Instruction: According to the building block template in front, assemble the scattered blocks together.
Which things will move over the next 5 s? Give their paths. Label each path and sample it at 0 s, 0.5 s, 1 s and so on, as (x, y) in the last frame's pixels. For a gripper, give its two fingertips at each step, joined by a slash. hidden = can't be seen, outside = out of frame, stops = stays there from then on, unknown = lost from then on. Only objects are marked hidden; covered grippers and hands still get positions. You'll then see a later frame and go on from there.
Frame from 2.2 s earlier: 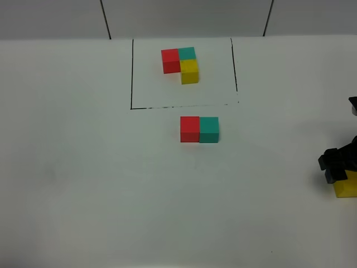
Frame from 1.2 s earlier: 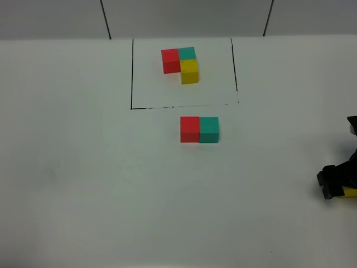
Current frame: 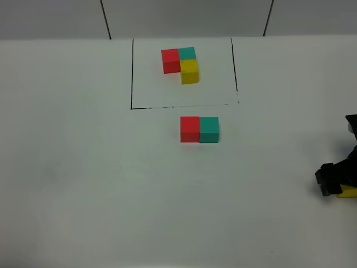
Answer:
yellow block: (345, 184) (346, 184) hidden hidden (224, 173) (202, 163) (202, 162) (202, 160) (202, 153) (205, 149) (205, 149)
black robot gripper: (325, 195)/(356, 186) (335, 195)/(356, 188) (318, 174)/(337, 169) (264, 180)/(286, 177) (212, 183)/(237, 181) (190, 172)/(214, 172) (190, 171)/(214, 170) (190, 169)/(214, 169) (190, 163)/(214, 163) (193, 159)/(217, 160) (193, 159)/(217, 160)

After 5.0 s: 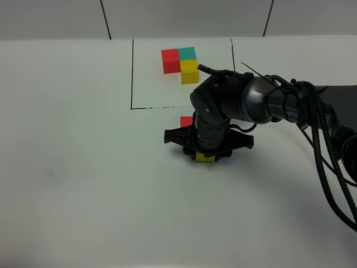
black robot gripper: (193, 159)/(217, 160) (195, 158)/(219, 159) (196, 158)/(220, 158) (196, 158)/(225, 159) (195, 161)/(227, 160) (195, 166)/(229, 164) (202, 177)/(237, 175) (242, 174)/(277, 169) (297, 164)/(328, 159) (349, 151)/(356, 146) outside

